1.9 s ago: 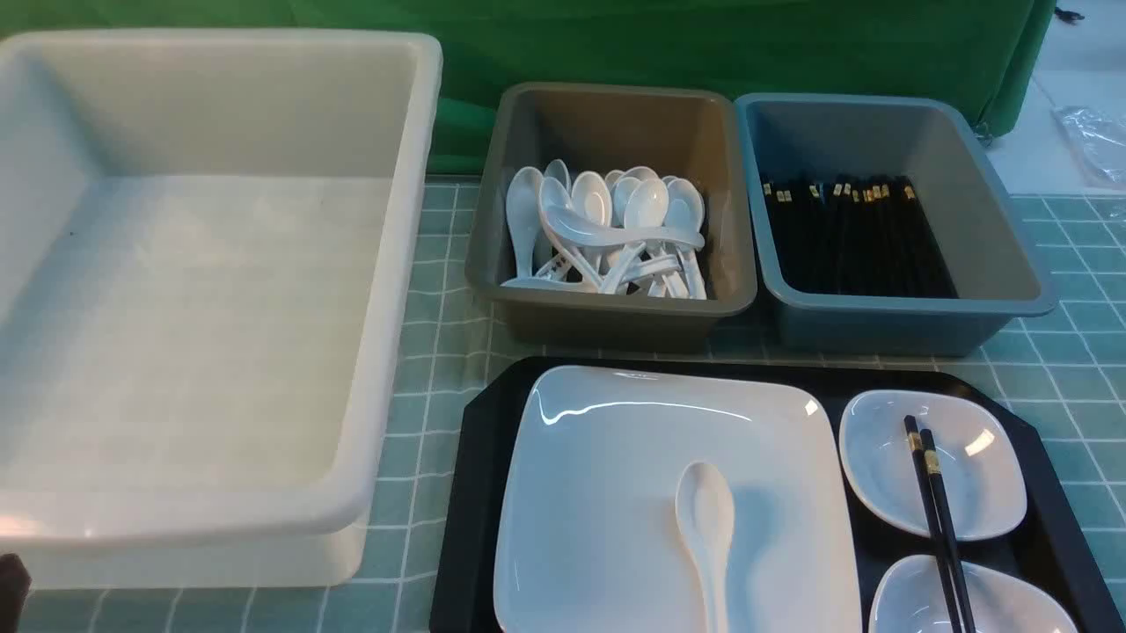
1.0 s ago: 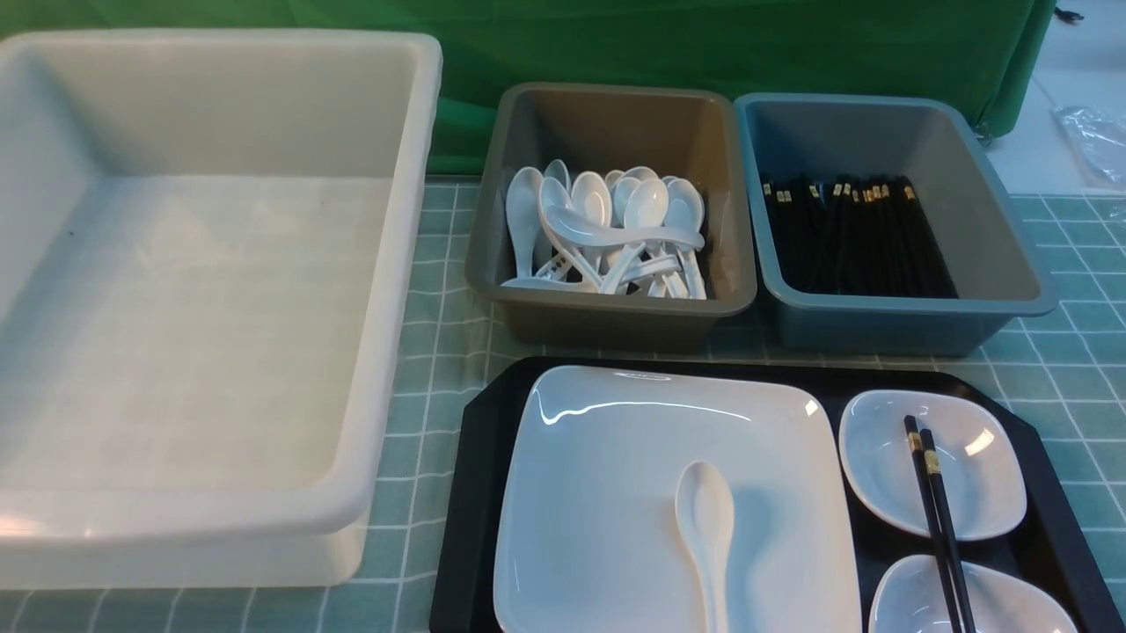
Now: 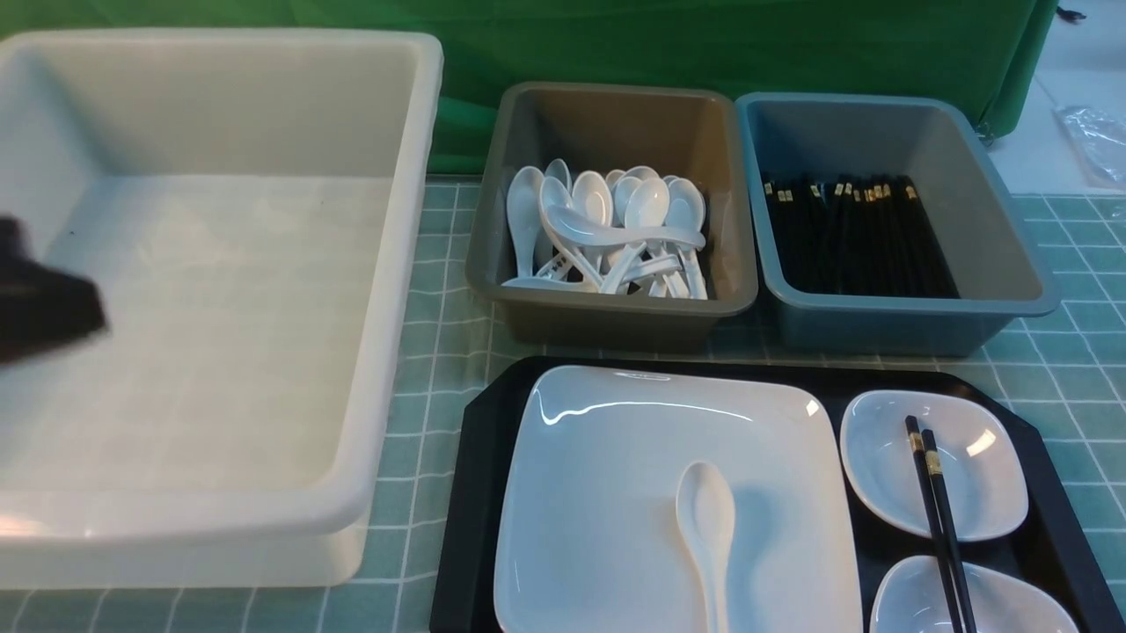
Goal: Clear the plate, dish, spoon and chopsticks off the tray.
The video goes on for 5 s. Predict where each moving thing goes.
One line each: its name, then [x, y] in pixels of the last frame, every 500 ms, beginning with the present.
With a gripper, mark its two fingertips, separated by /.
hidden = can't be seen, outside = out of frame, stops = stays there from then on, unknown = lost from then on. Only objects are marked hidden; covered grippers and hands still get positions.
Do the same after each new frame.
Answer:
pair of black chopsticks: [943, 542] [943, 542] [943, 542] [943, 542] [957, 542] [980, 519] [974, 477] [939, 316] [890, 193] [870, 218] [854, 234]
robot's left gripper: [84, 318]/[87, 317] [240, 427]/[240, 427] [344, 534]/[344, 534] [337, 515]/[337, 515] [352, 484]/[353, 484] [352, 485]/[353, 485] [365, 457]/[366, 458] [370, 459]/[371, 460] [370, 459]/[372, 459] [387, 457]/[388, 457] [591, 545]/[593, 545]
robot's right gripper: outside outside [1021, 395]/[1031, 396] [905, 451]/[962, 457] [908, 471]/[926, 473] [918, 443]/[928, 444] [911, 371]/[921, 372] [900, 204]/[908, 208] [925, 95]/[930, 102] [921, 109]/[937, 124] [1008, 106]/[1022, 110]

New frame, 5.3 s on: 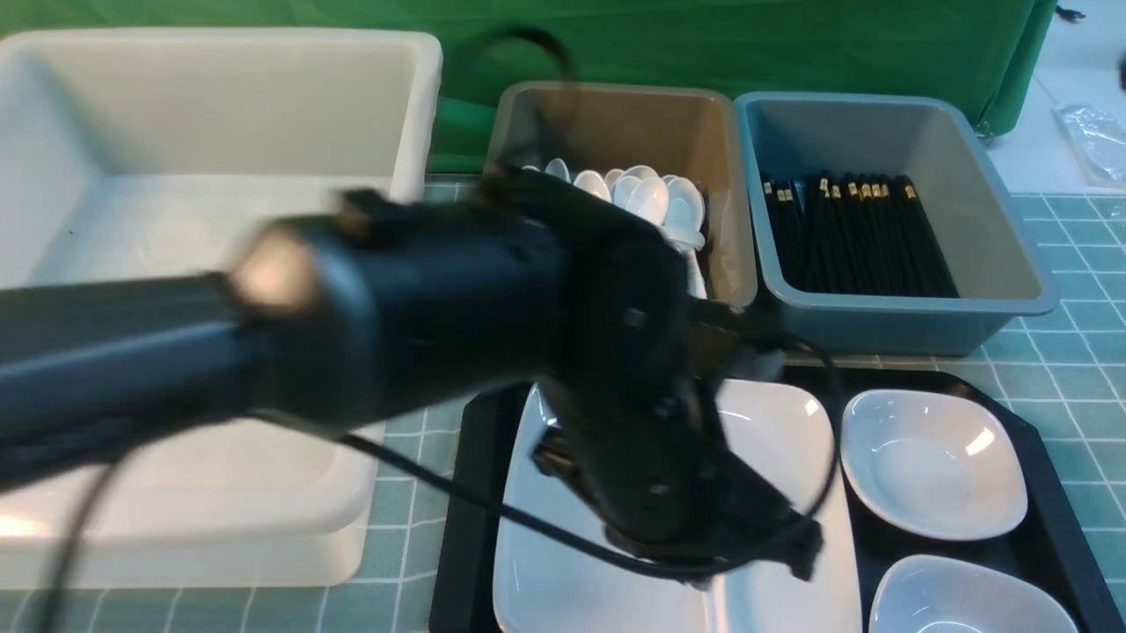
white soup spoon: [707, 545] [707, 545] [735, 549] [705, 394] [626, 256] [602, 224] stops
small white dish: [973, 629] [973, 629] [973, 629] [973, 629] [973, 629] [973, 629] [973, 629] [973, 629] [960, 527] [725, 282] [322, 229]
robot's left gripper: [697, 563]/[705, 567] [679, 584]/[760, 617] [703, 616]/[718, 622] [694, 290]/[709, 294] [607, 158]/[628, 157] [562, 158]/[613, 159] [504, 160]/[506, 160] [356, 352]/[358, 352] [237, 381]/[239, 381] outside outside
robot's right gripper: outside outside outside outside outside [1024, 424]/[1068, 405] outside/[1010, 622] outside outside/[981, 631] [772, 248]/[780, 241] [224, 241]/[232, 234]

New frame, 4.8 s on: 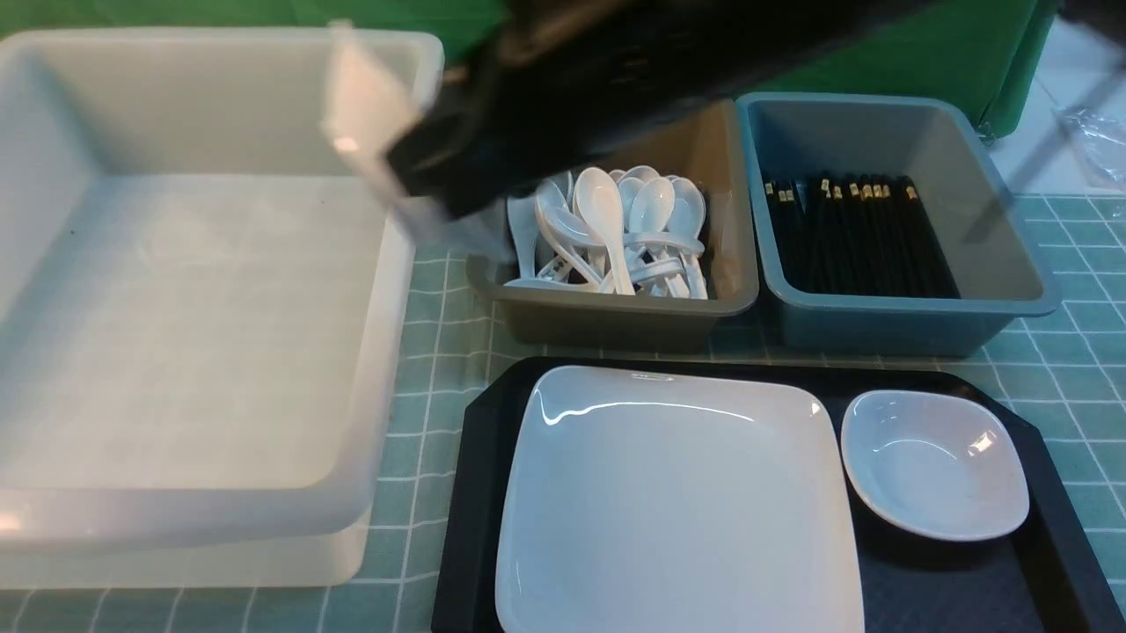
small white dish: [401, 144] [204, 355] [257, 436] [220, 450] [221, 441] [248, 445] [245, 447] [243, 450] [230, 452] stops
small white dish: [934, 464] [934, 464] hidden [934, 464] [934, 464] [900, 435] [728, 287] [555, 139] [225, 295] [241, 427] [222, 443]
robot's left gripper: outside outside outside [14, 296]/[16, 295] [93, 301]/[95, 300] [91, 301]/[94, 301] [93, 304]/[95, 304] [43, 275]/[45, 274] outside outside outside
robot's right gripper: [387, 165]/[394, 158] [185, 372]/[191, 365] [207, 450]/[250, 394] [650, 92]/[655, 86] [962, 449]/[1011, 413] [895, 550]/[948, 500] [924, 471]/[931, 464] [488, 139]/[496, 131] [201, 340]/[207, 330] [191, 416]/[196, 407] [187, 434]/[205, 408]

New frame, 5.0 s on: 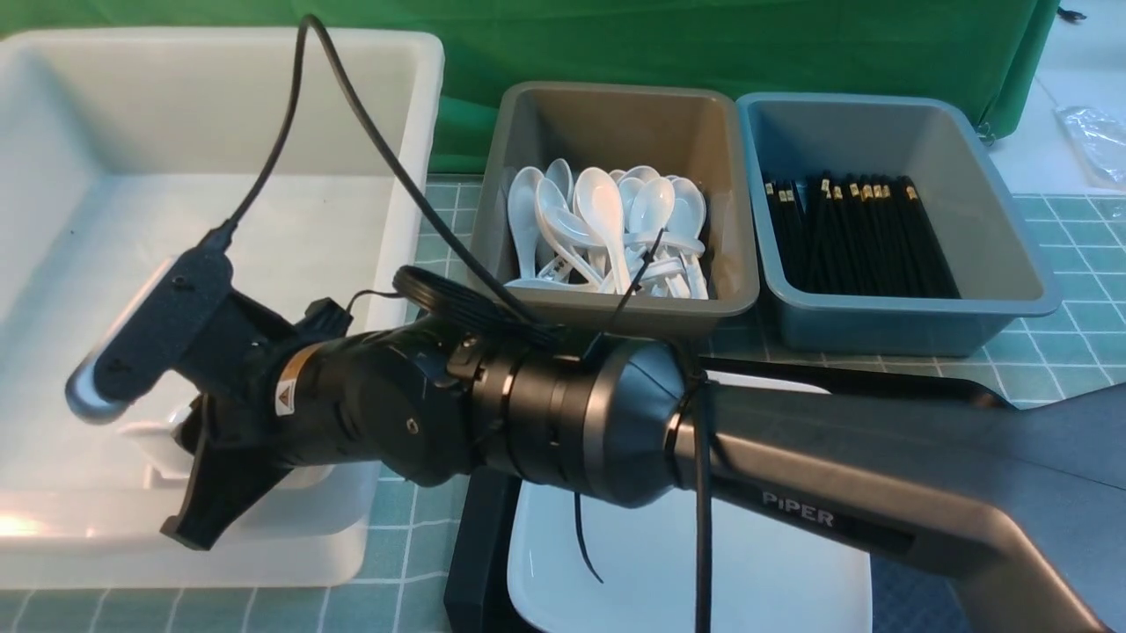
small white dish: [229, 450] [242, 468] stops
small white dish: [222, 443] [242, 450] stops
large white square plate: [691, 506] [691, 506] [691, 506] [691, 506] [691, 506] [752, 519] [813, 531] [838, 536] [838, 536] [839, 531] [843, 513]
robot's left gripper: outside outside outside [210, 320]/[212, 320] [489, 467]/[490, 467] [517, 509]/[519, 509] [563, 458]/[565, 458] [633, 398]/[659, 403] [641, 412]/[707, 432] [692, 441]/[712, 445] [722, 412]/[727, 413]
robot's right gripper: [187, 434]/[205, 408] [207, 474]/[239, 438] [231, 375]/[268, 339] [956, 243]/[959, 242] [854, 518]/[905, 519] [868, 532]/[881, 532] [988, 565]/[1012, 567] [967, 509]/[1047, 506] [985, 443]/[1069, 431] [984, 424]/[1068, 413] [983, 424]/[1067, 412]

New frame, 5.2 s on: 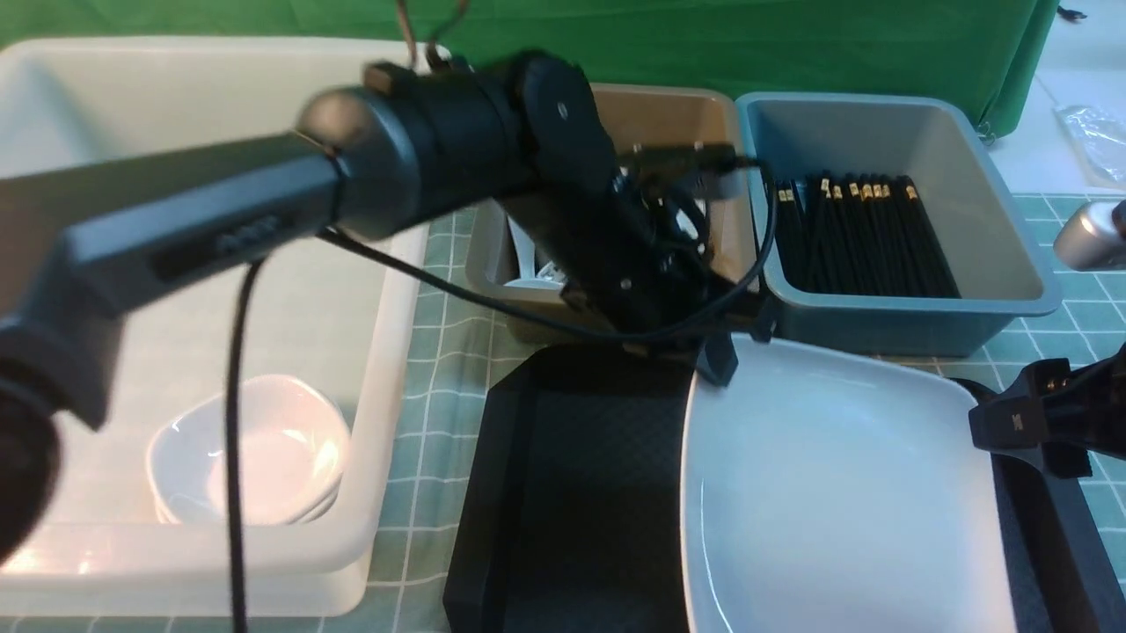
large white square plate: [844, 506] [753, 424] [435, 165] [131, 148] [110, 267] [130, 285] [151, 302] stops
robot's left gripper: [722, 363]/[724, 364] [654, 254]/[657, 254] outside outside outside outside outside/[23, 211] [317, 88]/[317, 88] [33, 383]/[33, 383] [70, 429]/[72, 430] [48, 421]/[50, 422]
robot's right gripper: [983, 424]/[1067, 412] [999, 408]/[1086, 395] [1052, 327]/outside [1052, 328]/outside [1052, 326]/outside [1053, 326]/outside [1065, 325]/outside outside outside outside outside

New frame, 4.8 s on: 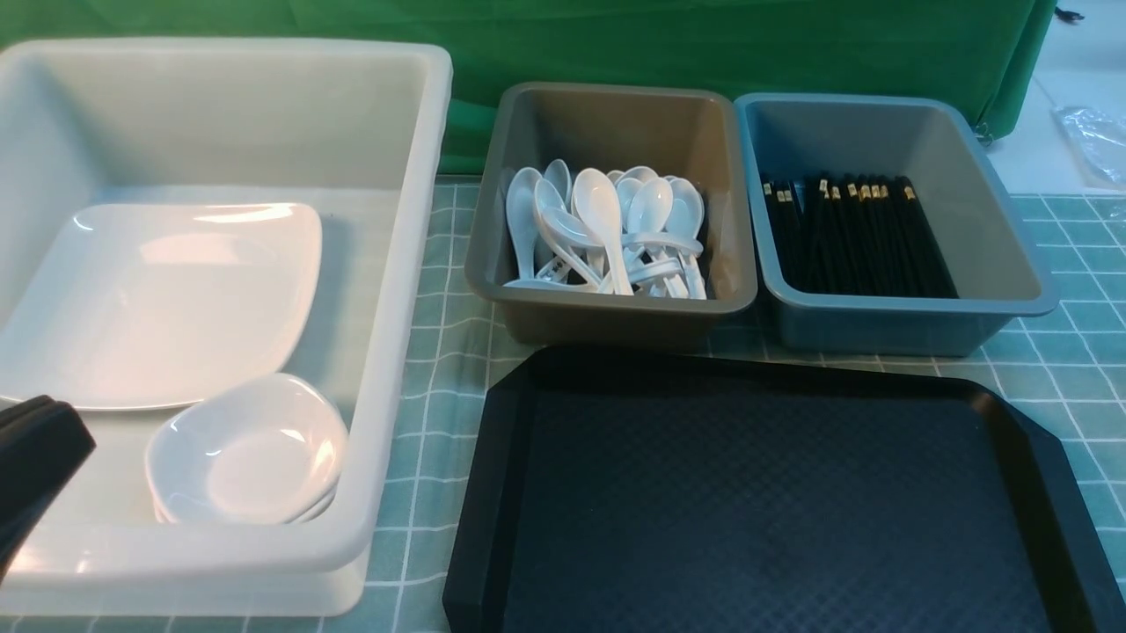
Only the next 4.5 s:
robot's left gripper: [57, 422]/[59, 423] [8, 422]/[10, 423] outside outside [7, 559]/[9, 559] stops

